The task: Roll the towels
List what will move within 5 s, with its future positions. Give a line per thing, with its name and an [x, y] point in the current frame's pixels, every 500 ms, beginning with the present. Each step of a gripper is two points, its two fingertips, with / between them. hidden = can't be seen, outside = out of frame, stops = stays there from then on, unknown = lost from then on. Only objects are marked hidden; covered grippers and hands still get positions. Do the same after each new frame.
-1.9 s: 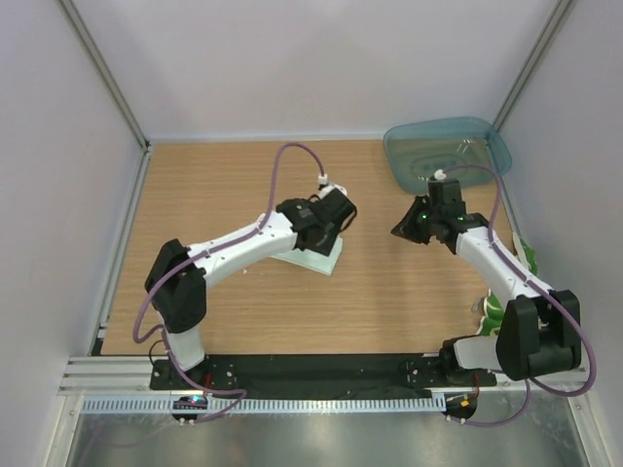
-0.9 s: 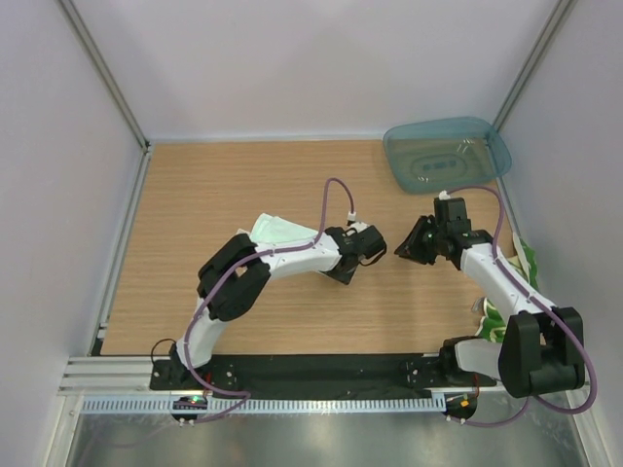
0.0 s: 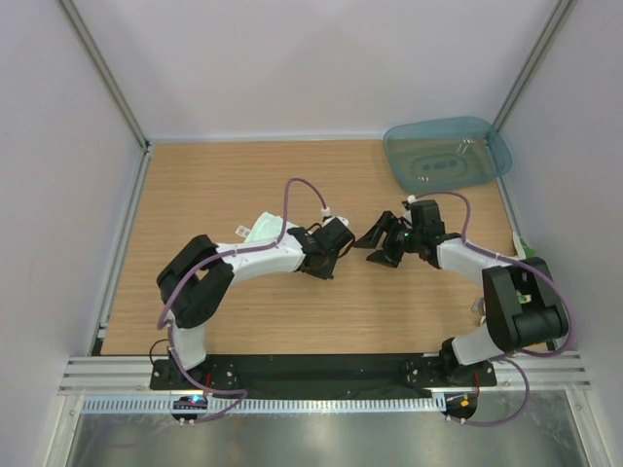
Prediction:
pale mint towel: [294, 244] [294, 245] [294, 245] [296, 248] [297, 249] [298, 252] [300, 260] [303, 267] [301, 270] [297, 268] [294, 265]
robot's left gripper: [322, 273]/[323, 273] [320, 276]/[321, 277] [312, 273]/[329, 279] [323, 270]/[341, 281] [320, 273]/[328, 278] [318, 280]/[318, 280] [322, 287]/[322, 287] [323, 296]/[323, 296] [313, 293]/[313, 293] [313, 291]/[313, 291] [309, 289]/[309, 289]
robot's right gripper: [354, 245]/[367, 258] [324, 251]/[336, 263] [328, 254]/[328, 255] [329, 253]/[330, 254] [330, 258]/[331, 259] [331, 260]/[331, 261] [336, 265]/[344, 270] [338, 236]/[350, 241] [335, 247]/[338, 249] [317, 260]/[319, 261] [313, 273]/[313, 273]

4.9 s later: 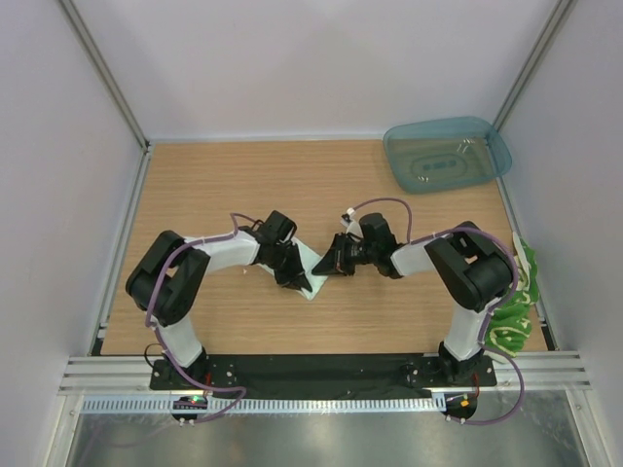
pale mint towel: [294, 266] [293, 265] [290, 261] [289, 258] [289, 258] [288, 257] [287, 256] [284, 256] [280, 255] [282, 256] [318, 269]
robot's left gripper: [310, 289]/[310, 289] [308, 289]/[308, 289] [292, 289]/[304, 284] [272, 288]/[285, 285] [296, 270]/[307, 273] [293, 279]/[305, 285] [284, 282]/[298, 289] [287, 284]/[297, 289] [290, 283]/[300, 288] [294, 283]/[298, 285] [328, 294]/[331, 294]
robot's right gripper: [313, 272]/[314, 273] [313, 269]/[313, 270] [313, 269]/[313, 269] [313, 268]/[314, 268] [313, 268]/[313, 268] [313, 267]/[313, 268] [311, 267]/[312, 267] [307, 261]/[308, 261] [304, 256]/[304, 256] [304, 250]/[308, 252] [347, 226]/[363, 232]

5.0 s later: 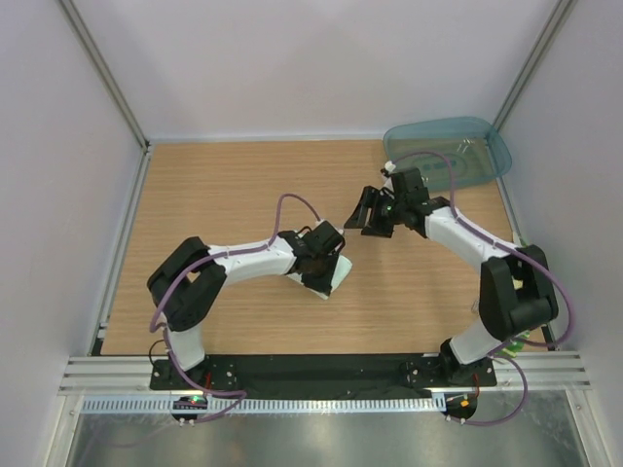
pale mint towel: [317, 269] [321, 276] [315, 273] [310, 271] [307, 270] [305, 270] stops
robot's left gripper: [326, 292]/[329, 293] [343, 297]/[345, 297] [333, 293]/[334, 291] [327, 287]/[328, 286] [324, 287]/[325, 286] [323, 286]/[323, 284] [314, 292]/[320, 283] [292, 285]/[305, 279] [304, 281]/[316, 282] [311, 280]/[323, 282] [308, 289]/[318, 291]
robot's right gripper: [345, 227]/[361, 233] [360, 239]/[378, 245] [356, 247]/[373, 254] [344, 260]/[358, 267] [329, 270]/[343, 277] [322, 270]/[334, 275] [317, 273]/[323, 274] [316, 271]/[322, 272] [317, 274]/[323, 274] [313, 276]/[319, 277] [312, 276]/[318, 277]

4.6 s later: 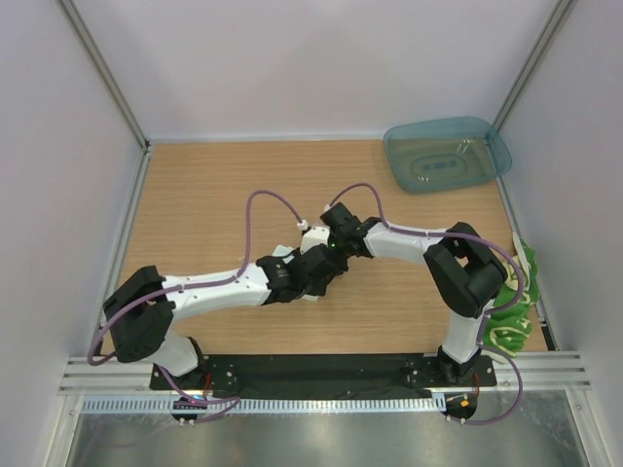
pale mint towel: [300, 271] [302, 268] [305, 265] [308, 262] [322, 270] [322, 271] [317, 267] [313, 263] stops
robot's left gripper: [313, 280]/[324, 282] [309, 290]/[319, 292] [313, 283]/[332, 286] [316, 281]/[321, 281] [330, 286]/[332, 286] [330, 290]/[331, 289] [327, 277]/[328, 276] [324, 272]/[324, 271] [323, 271]/[323, 270] [322, 273]/[323, 271] [304, 278]/[310, 275]
robot's right gripper: [312, 277]/[318, 278] [313, 276]/[319, 277] [320, 270]/[335, 273] [354, 247]/[373, 256] [357, 254]/[376, 264] [351, 252]/[368, 263] [347, 259]/[362, 270] [327, 266]/[342, 274] [324, 258]/[337, 266] [326, 258]/[329, 261] [325, 265]/[329, 266]

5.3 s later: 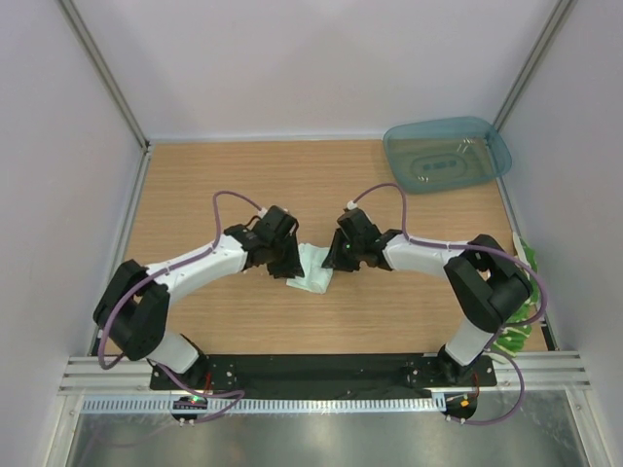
robot's left gripper: [297, 276]/[303, 274] [309, 278]/[317, 279] [311, 283]/[314, 283] [309, 286]/[309, 286] [306, 283]/[306, 283] [306, 283]/[306, 283] [296, 282]/[303, 282] [306, 275]/[314, 277] [313, 284]/[326, 288] [317, 282]/[331, 286] [324, 281]/[328, 282]
robot's right gripper: [325, 266]/[329, 267] [323, 266]/[328, 268] [323, 266]/[327, 268] [315, 263]/[334, 268] [319, 255]/[337, 262] [315, 259]/[323, 263] [319, 263]/[323, 264] [324, 264]/[327, 265] [325, 265]/[329, 266] [327, 265]/[330, 266] [327, 258]/[341, 261]

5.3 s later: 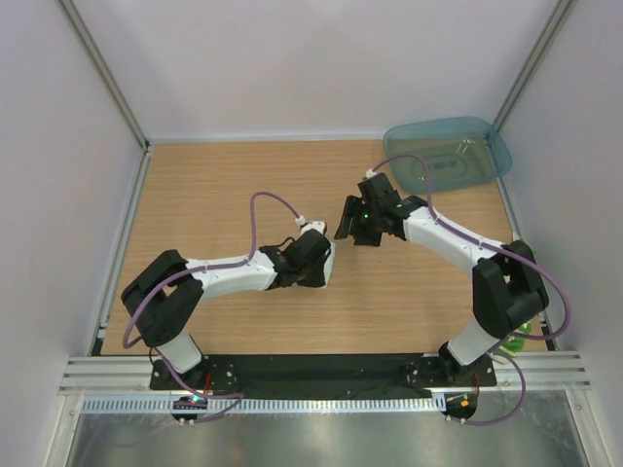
pale mint towel: [317, 264] [306, 263] [295, 262] [290, 262] [285, 262] [292, 248] [324, 205] [378, 154] [405, 155] [391, 160] [361, 157]
translucent teal plastic bin: [447, 155] [447, 155] [447, 155] [447, 155] [447, 155] [447, 155] [447, 155] [447, 155] [447, 155] [431, 157] [401, 160]
robot's left gripper: [319, 279]/[322, 280] [311, 277]/[314, 276] [296, 277]/[297, 275] [284, 279]/[285, 277] [284, 279]/[285, 277] [281, 280]/[283, 275] [266, 278]/[273, 270] [277, 291]/[285, 286] [290, 282]/[297, 278] stops
robot's right gripper: [337, 237]/[355, 242] [335, 244]/[351, 251] [316, 251]/[329, 257] [291, 263]/[306, 266] [281, 259]/[294, 261] [280, 261]/[282, 261] [318, 203]/[321, 204] [396, 131]/[398, 132] [404, 152]/[406, 153] [388, 163]/[389, 165] [355, 155]/[357, 157]

